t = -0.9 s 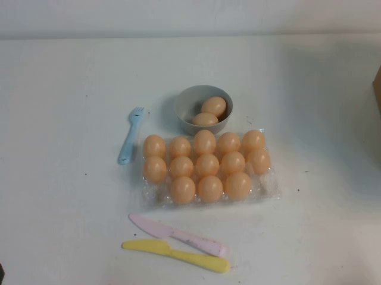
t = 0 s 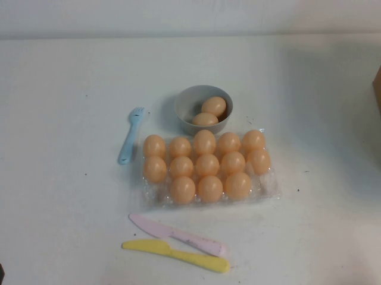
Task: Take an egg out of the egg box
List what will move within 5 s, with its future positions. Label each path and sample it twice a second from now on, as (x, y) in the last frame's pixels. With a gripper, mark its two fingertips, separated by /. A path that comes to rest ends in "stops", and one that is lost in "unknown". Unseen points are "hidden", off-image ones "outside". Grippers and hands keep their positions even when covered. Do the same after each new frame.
robot's left gripper: outside outside outside outside (19, 193)/(19, 193) (120, 143)/(120, 143) (171, 165)/(171, 166) (191, 174)/(195, 200) (187, 178)/(190, 203) (185, 178)/(189, 202) (186, 182)/(189, 199)

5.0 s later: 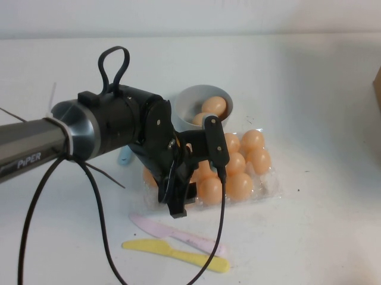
brown egg: (184, 192) hidden (207, 106) (198, 107) (189, 107) (188, 112) stops
robot's left gripper: (186, 182)/(189, 199) (176, 163)/(181, 182) (203, 77)/(213, 94) (183, 88)/(196, 98) (181, 89)/(197, 102) (184, 64)/(191, 70) (123, 139)/(123, 139) (73, 200)/(73, 200) (58, 244)/(58, 244) (22, 259)/(22, 259) outside

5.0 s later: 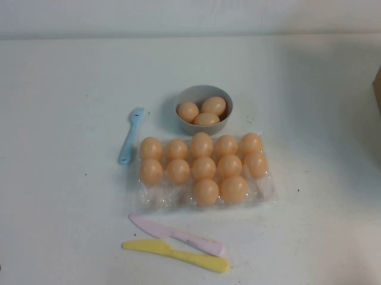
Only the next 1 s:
robot's left gripper: outside (0, 271)/(0, 271) outside

